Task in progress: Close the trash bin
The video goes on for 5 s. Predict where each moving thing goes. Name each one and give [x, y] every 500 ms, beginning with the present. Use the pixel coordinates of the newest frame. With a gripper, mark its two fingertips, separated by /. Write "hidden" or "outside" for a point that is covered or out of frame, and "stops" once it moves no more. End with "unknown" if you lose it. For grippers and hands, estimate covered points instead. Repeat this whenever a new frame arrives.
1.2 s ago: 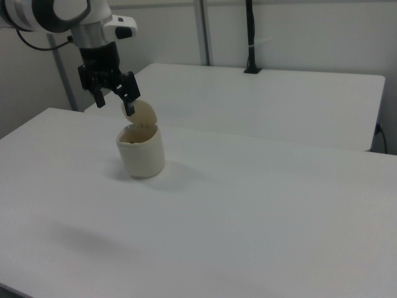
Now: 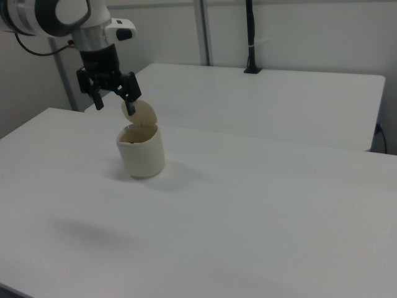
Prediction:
cream trash bin lid: [139, 113] [139, 113] [139, 113] [139, 113] [139, 113] [139, 117] [138, 123] [138, 129] [138, 133] stops
gripper: [132, 114]/[103, 109] [140, 107]/[120, 104] [132, 93]/[132, 93] [137, 87]/[137, 87] [139, 90]/[139, 89] [143, 98]/[143, 98] [141, 111]/[140, 111] [139, 130]/[139, 130] [138, 137]/[138, 137] [138, 133]/[138, 133] [118, 111]/[117, 111]

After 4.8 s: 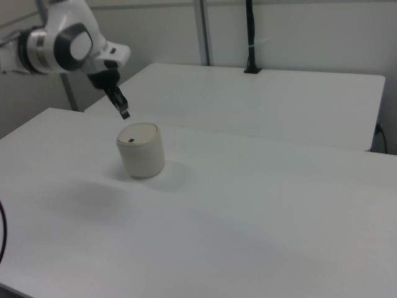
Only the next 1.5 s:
gripper: [127, 117]/[127, 117] [107, 113]/[99, 108] [124, 121]/[98, 113] [140, 122]/[111, 116]

